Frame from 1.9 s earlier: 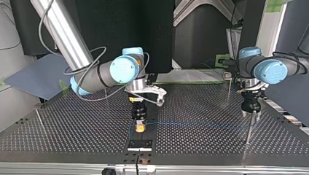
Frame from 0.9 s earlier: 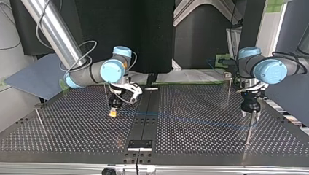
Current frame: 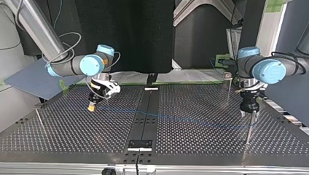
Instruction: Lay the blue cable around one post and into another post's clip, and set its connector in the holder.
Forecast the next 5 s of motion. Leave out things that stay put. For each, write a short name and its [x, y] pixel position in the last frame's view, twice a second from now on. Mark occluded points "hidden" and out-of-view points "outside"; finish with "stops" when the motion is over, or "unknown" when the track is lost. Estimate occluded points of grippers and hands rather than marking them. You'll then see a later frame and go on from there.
blue cable: [198, 121] [192, 119] [187, 110] [185, 108] [183, 104] [183, 100] [183, 95] stops
robot's left gripper: [250, 118] [247, 118] [246, 117] [246, 117] [246, 117] [244, 117] [232, 114] [221, 111] [217, 98] [218, 86] [221, 77]
robot's right gripper: [94, 106] [82, 101] [68, 93] [64, 81] [66, 66] [66, 54] [66, 49] [63, 58] [65, 62] [66, 62] [67, 63]

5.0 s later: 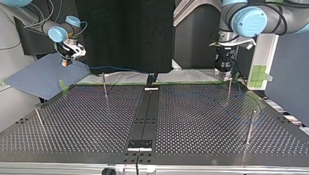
robot's left gripper: [221, 77] [230, 79] [248, 84] [246, 91] [255, 96] [253, 101] [267, 104] [280, 106] [278, 101] [266, 95] [267, 87]

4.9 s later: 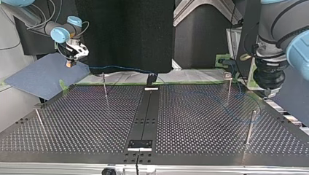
robot's left gripper: [266, 89] [271, 85] [271, 85] [281, 90] [264, 94] [265, 94] [255, 90] [248, 90] [253, 102] [255, 108] [268, 115]

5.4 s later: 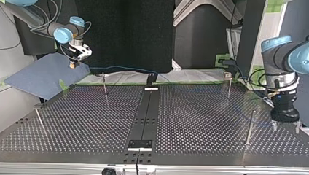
robot's left gripper: [285, 129] [289, 144] [282, 144] [275, 141] [271, 136] [260, 126] [255, 124] [248, 115] [237, 107] [231, 102] [223, 98]

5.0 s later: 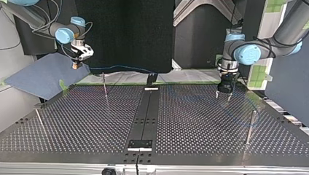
robot's left gripper: [223, 98] [223, 88] [234, 92] [240, 87] [233, 82] [225, 86] [222, 90] [232, 89] [244, 90] [239, 85] [238, 84]

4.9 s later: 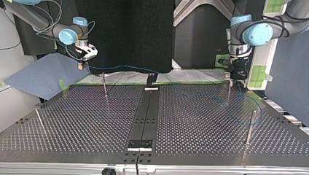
robot's left gripper: [238, 86] [236, 76] [250, 84] [268, 90] [278, 97] [262, 103] [270, 107] [269, 114] [254, 114] [251, 102] [253, 92]

